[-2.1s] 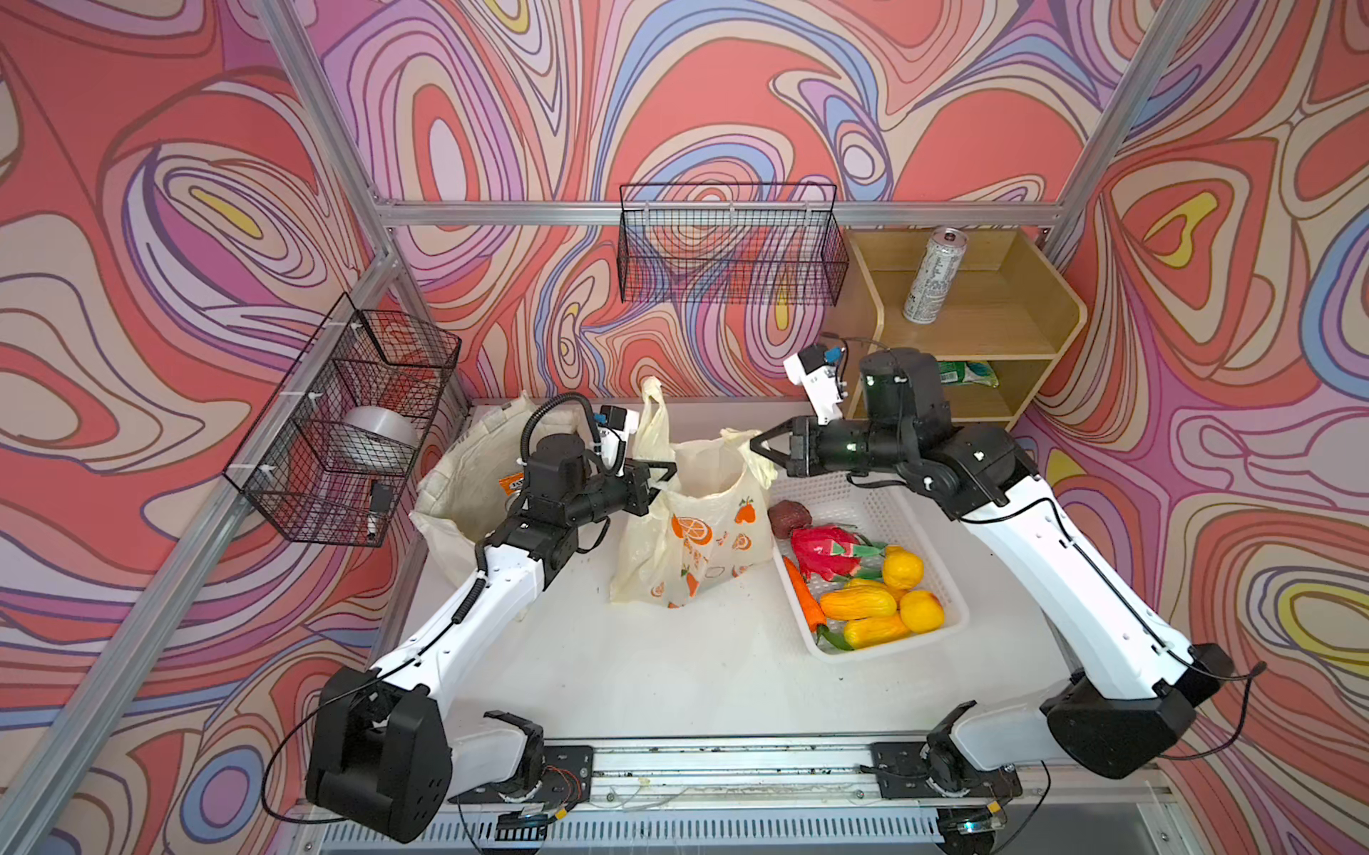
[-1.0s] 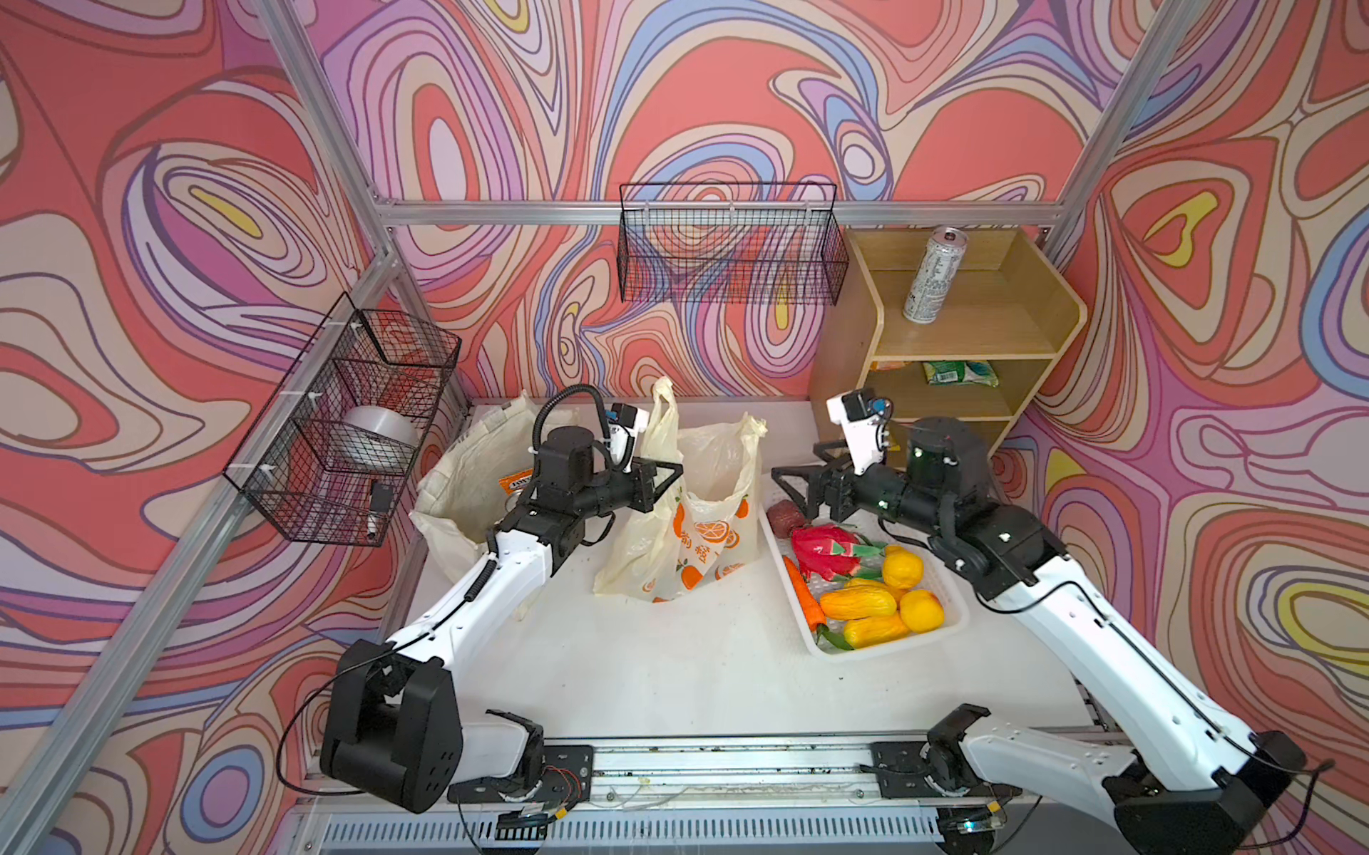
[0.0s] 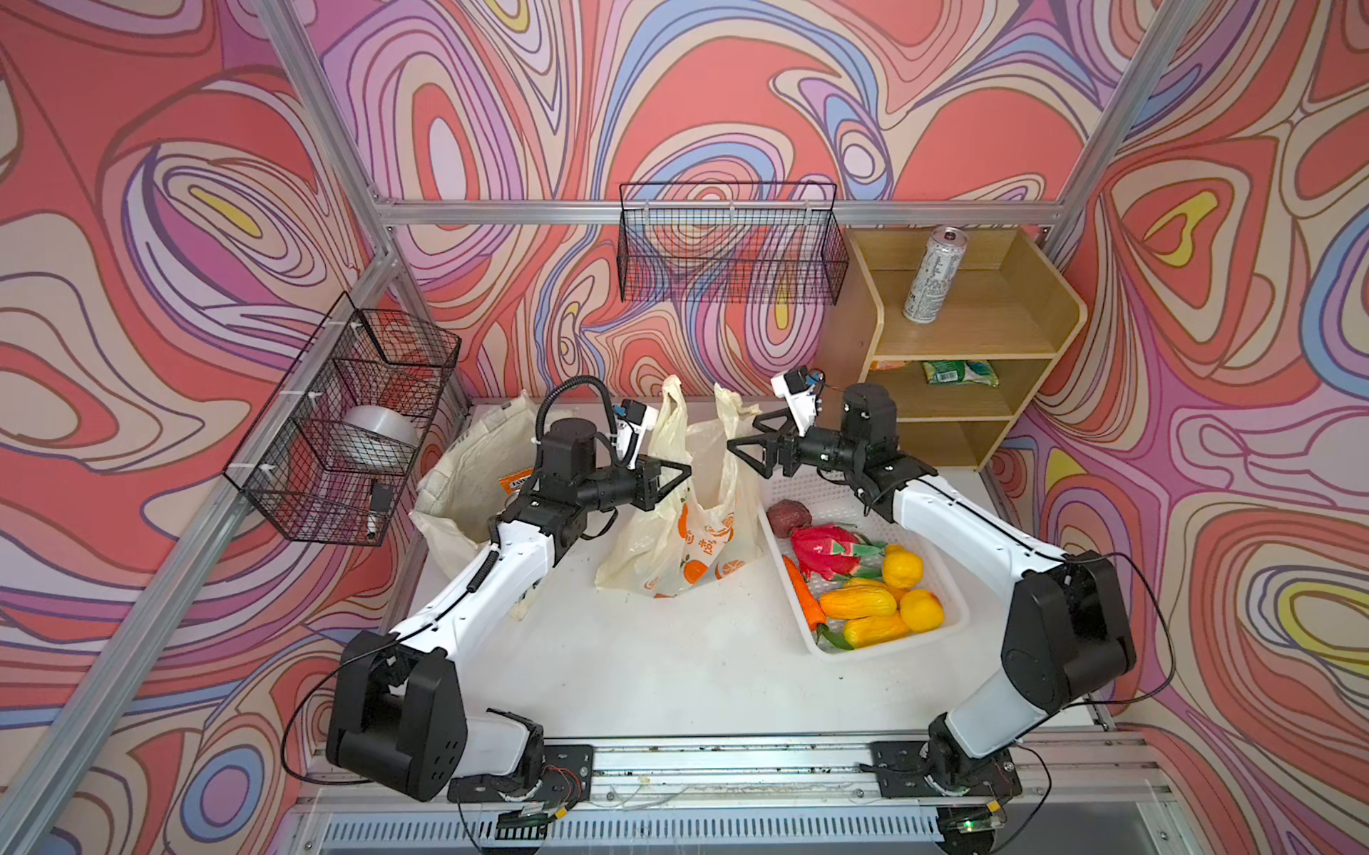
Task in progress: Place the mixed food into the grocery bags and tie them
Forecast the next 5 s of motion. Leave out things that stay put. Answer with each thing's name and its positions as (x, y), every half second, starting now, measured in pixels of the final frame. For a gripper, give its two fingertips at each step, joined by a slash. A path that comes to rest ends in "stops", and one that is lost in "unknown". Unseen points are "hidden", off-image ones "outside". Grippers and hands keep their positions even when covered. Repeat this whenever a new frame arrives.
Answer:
robot's right gripper: (729, 445)/(751, 423) (722, 440)/(740, 420) (720, 435)/(745, 417) (731, 423)/(761, 403) (720, 418)/(724, 415) (747, 419)/(747, 419) (719, 457)/(739, 437) (743, 444)/(775, 421) (723, 432)/(739, 417) (746, 425)/(746, 425) (701, 462)/(702, 462)

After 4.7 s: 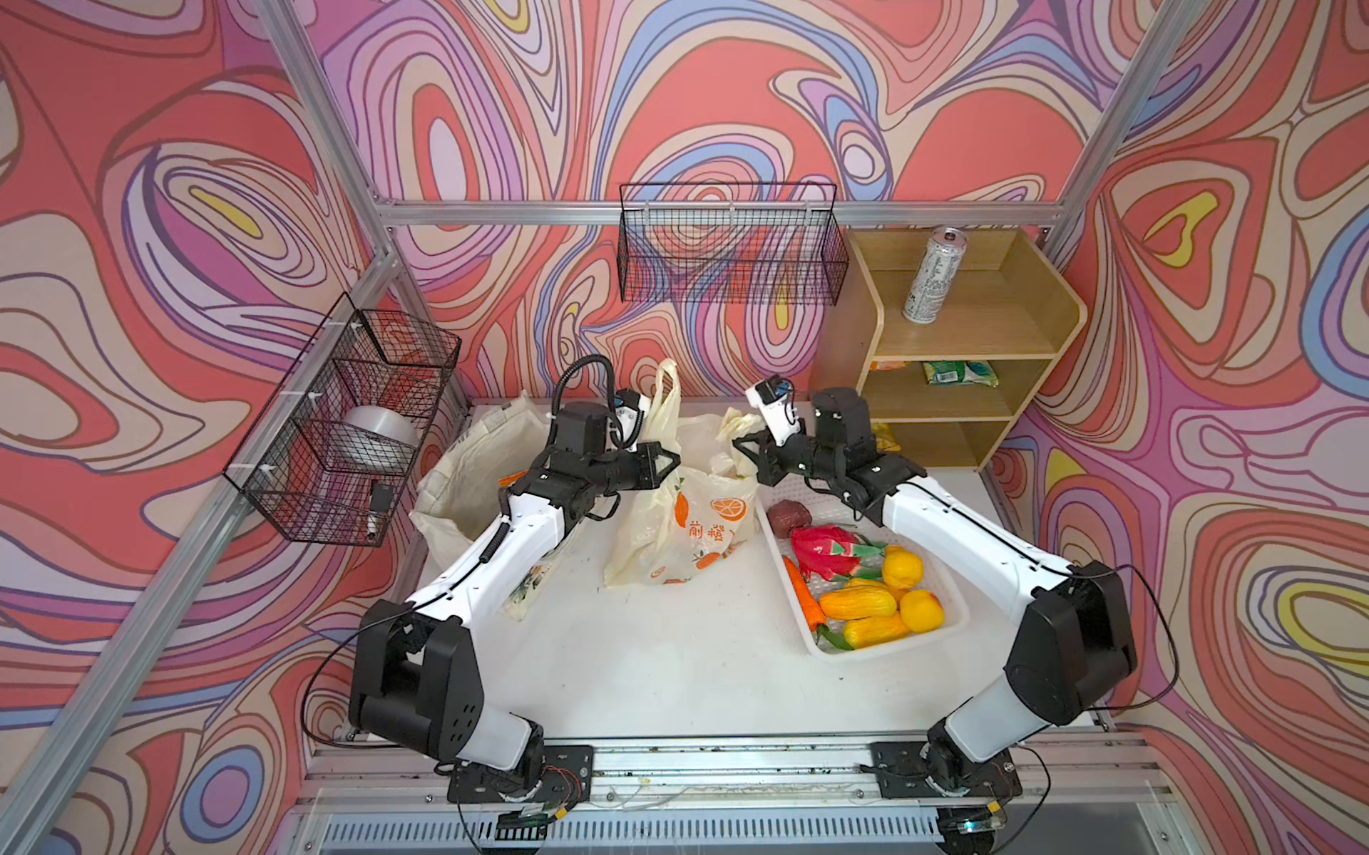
cream plastic bag with orange print: (682, 496) (678, 513) (676, 520) (675, 522) (674, 524) (688, 518) stops
robot's left gripper: (677, 459)/(677, 459) (686, 470)/(686, 470) (670, 476)/(689, 482) (680, 489)/(700, 500) (682, 470)/(703, 481) (687, 471)/(687, 471) (687, 468)/(687, 468) (689, 473)/(689, 473) (691, 476)/(691, 476) (671, 455)/(671, 455) (672, 465)/(672, 465)
robot's right gripper: (734, 442)/(734, 441) (699, 463)/(700, 462) (703, 468)/(704, 468) (701, 469)/(701, 469) (700, 470)/(700, 470) (718, 456)/(718, 456) (727, 448)/(746, 436) (701, 375)/(725, 360) (687, 386)/(687, 385) (713, 444)/(714, 444) (704, 481)/(705, 480)

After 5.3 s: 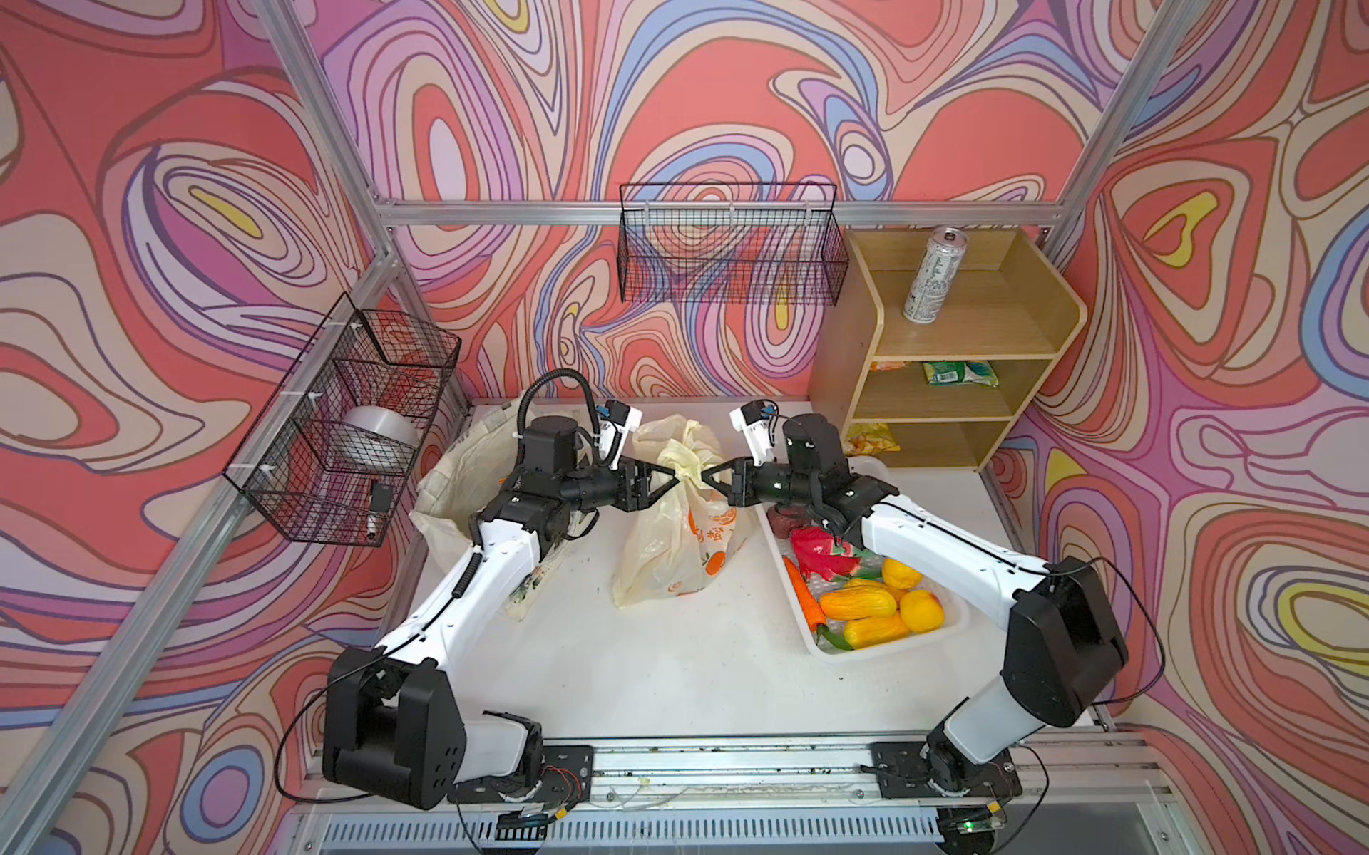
robot's left gripper: (663, 472)/(678, 477) (659, 492)/(678, 501) (675, 476)/(697, 485) (680, 467)/(680, 467) (681, 468)/(681, 468) (683, 470)/(683, 470) (686, 466)/(686, 466) (689, 470)/(689, 470) (692, 473)/(693, 473) (692, 476)/(705, 484) (692, 470)/(709, 477)

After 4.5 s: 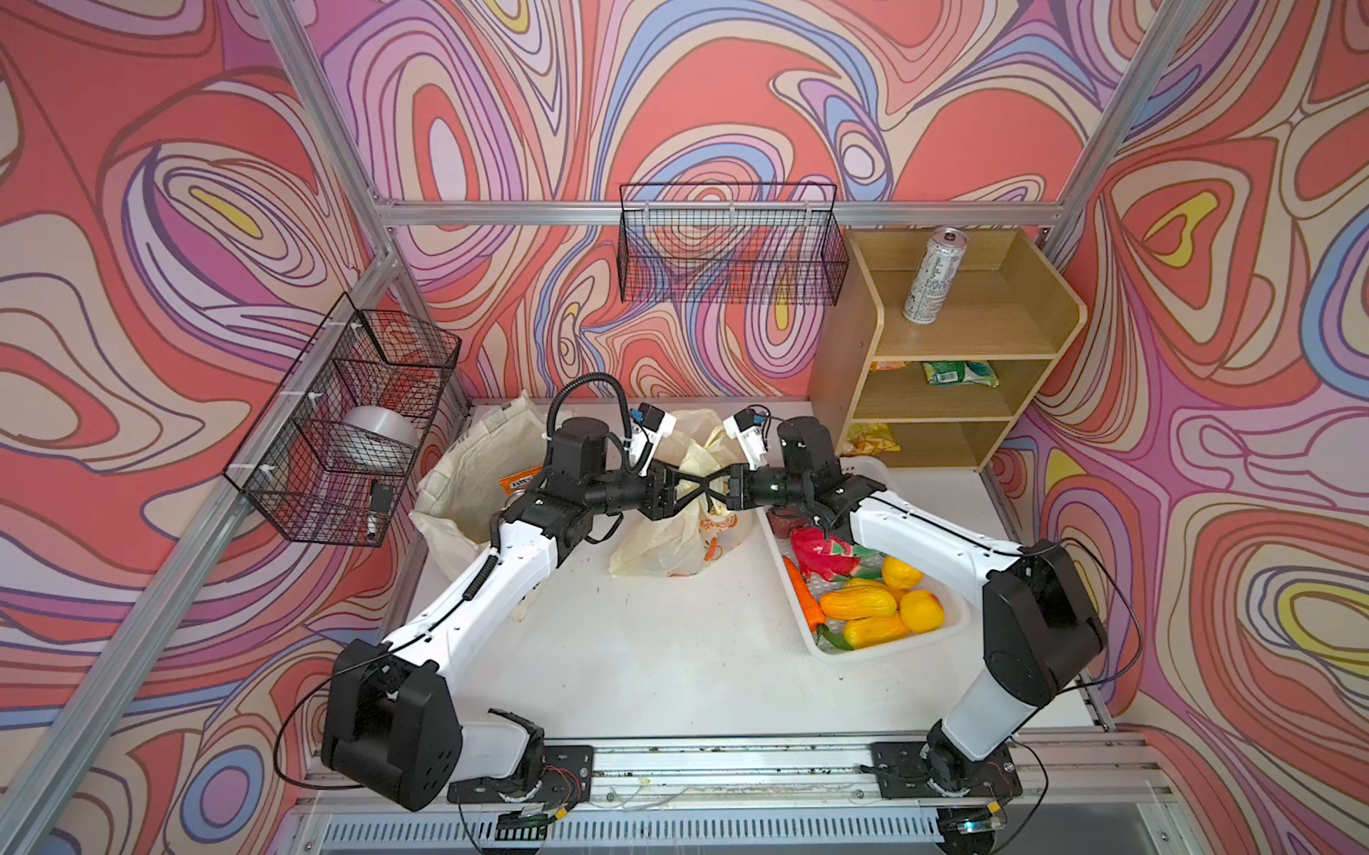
cream plastic bag with orange print: (684, 500) (684, 500) (686, 496) (687, 492) (684, 497) (680, 508) (679, 521) stops
robot's left gripper: (692, 476)/(706, 485) (693, 469)/(708, 476) (696, 467)/(697, 467) (691, 465)/(691, 466) (699, 470)/(699, 470) (704, 483)/(705, 483) (708, 496)/(708, 497) (705, 508)/(705, 508) (699, 504)/(699, 504) (697, 515)/(697, 515) (699, 515)/(699, 515)
robot's right gripper: (698, 484)/(699, 484) (696, 486)/(696, 485) (714, 486)/(733, 487) (709, 454)/(721, 468) (693, 441)/(700, 463) (684, 437)/(684, 457) (681, 442)/(680, 462) (670, 479)/(672, 488) (672, 466)/(672, 467) (688, 459)/(684, 465) (685, 464)/(685, 465)

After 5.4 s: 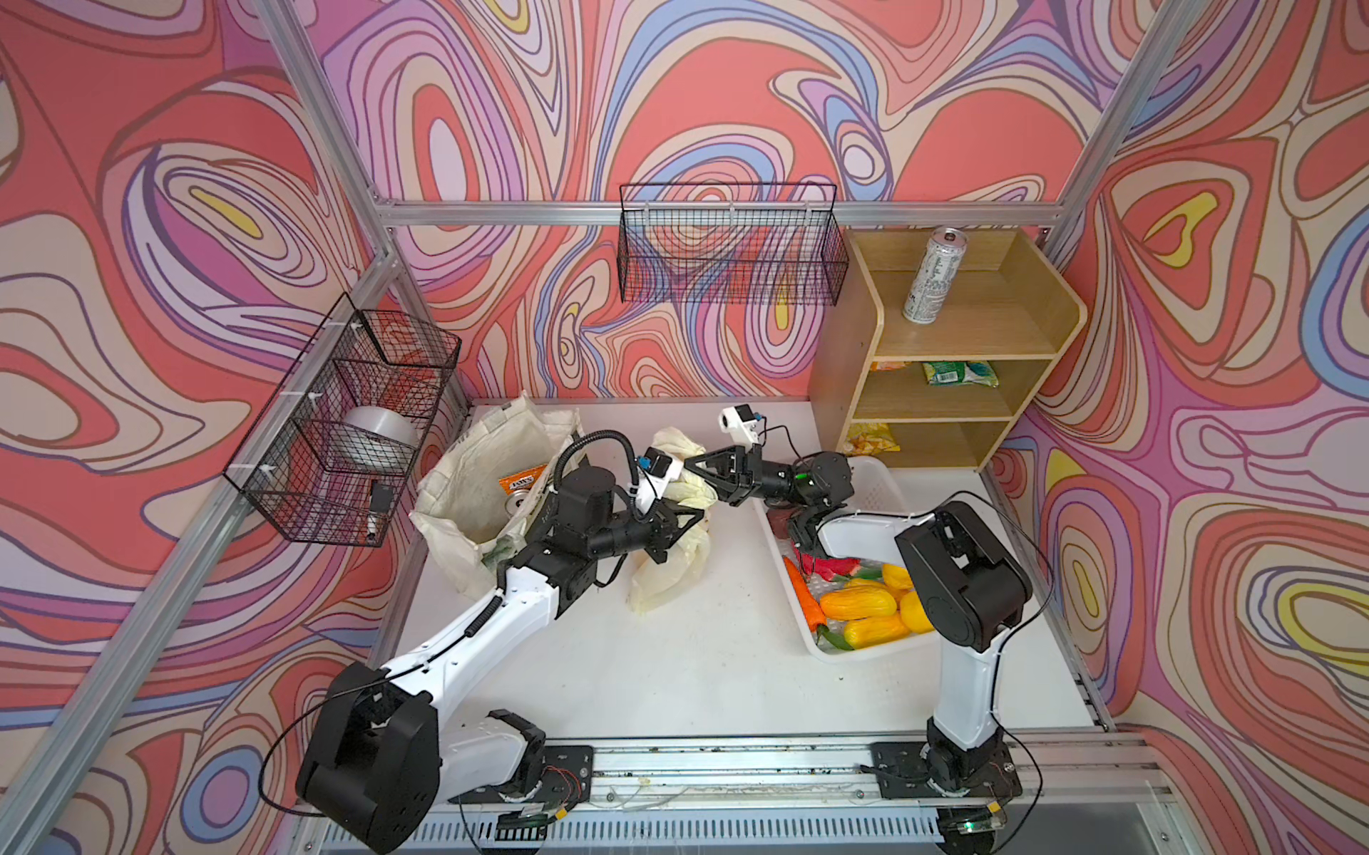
robot's left gripper: (701, 516)/(701, 516) (688, 517)/(703, 530) (635, 508)/(670, 527) (627, 483)/(643, 484) (676, 493)/(679, 493) (673, 495)/(673, 495) (671, 495)/(671, 495) (673, 498)/(674, 498) (678, 501)/(678, 501) (693, 523)/(693, 523) (688, 491)/(688, 491)
robot's right gripper: (686, 462)/(682, 467) (680, 466)/(680, 467) (684, 460)/(684, 461) (683, 473)/(683, 473) (681, 476)/(681, 476) (689, 477)/(683, 484) (701, 475)/(698, 485) (691, 505)/(702, 513) (683, 501)/(683, 501) (678, 482)/(677, 482) (695, 480)/(694, 480)

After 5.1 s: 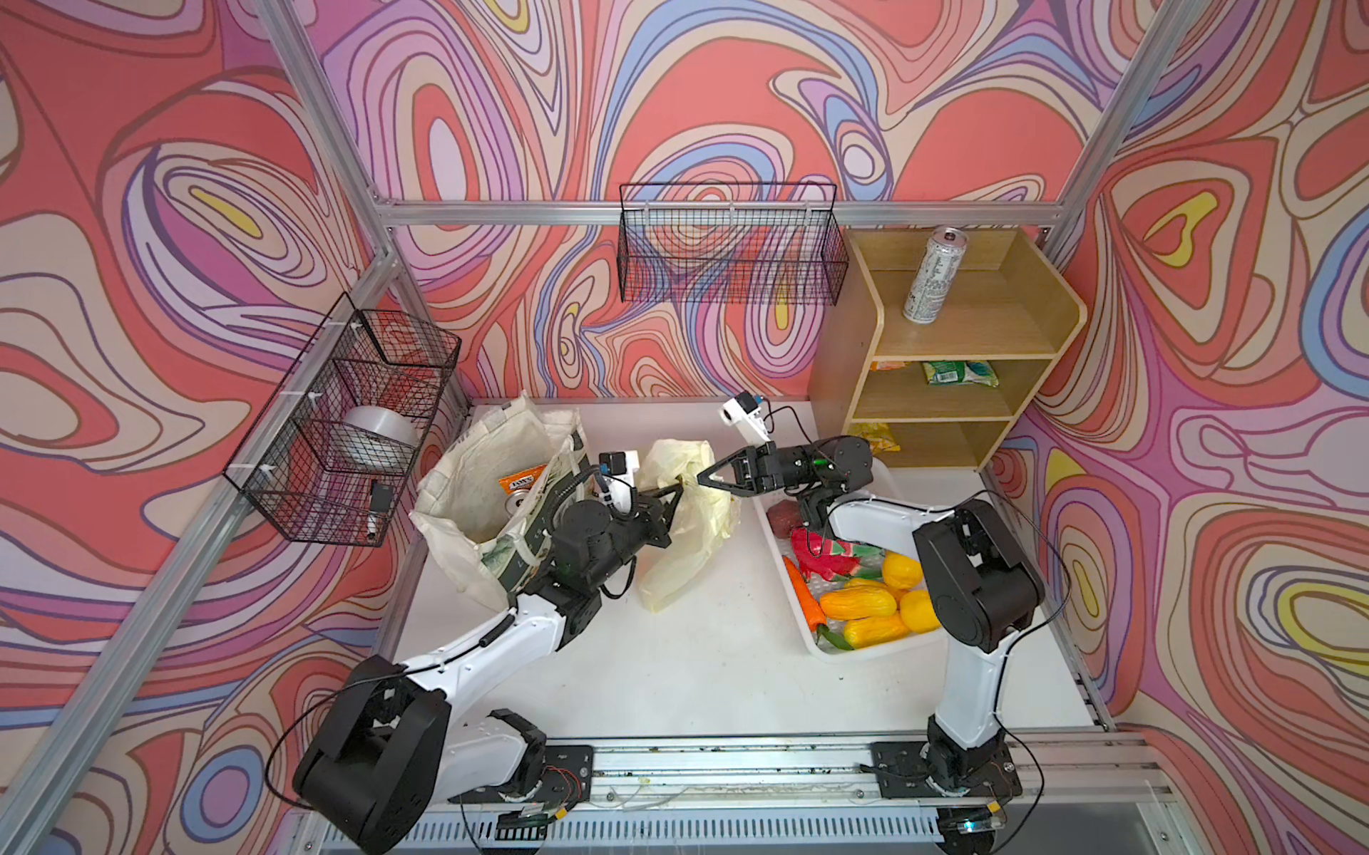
robot's left gripper: (679, 489)/(679, 489) (683, 472)/(683, 472) (672, 484)/(687, 487) (642, 495)/(669, 500) (662, 484)/(685, 487) (671, 478)/(682, 481) (674, 484)/(686, 486) stops
robot's right gripper: (699, 479)/(698, 479) (695, 490)/(695, 490) (702, 479)/(701, 480) (702, 478)/(701, 478) (702, 478)/(701, 478) (701, 477)/(701, 477) (701, 477)/(701, 477) (704, 473)/(697, 477) (740, 458)/(742, 464) (716, 560)/(727, 561) (712, 529)/(720, 528)

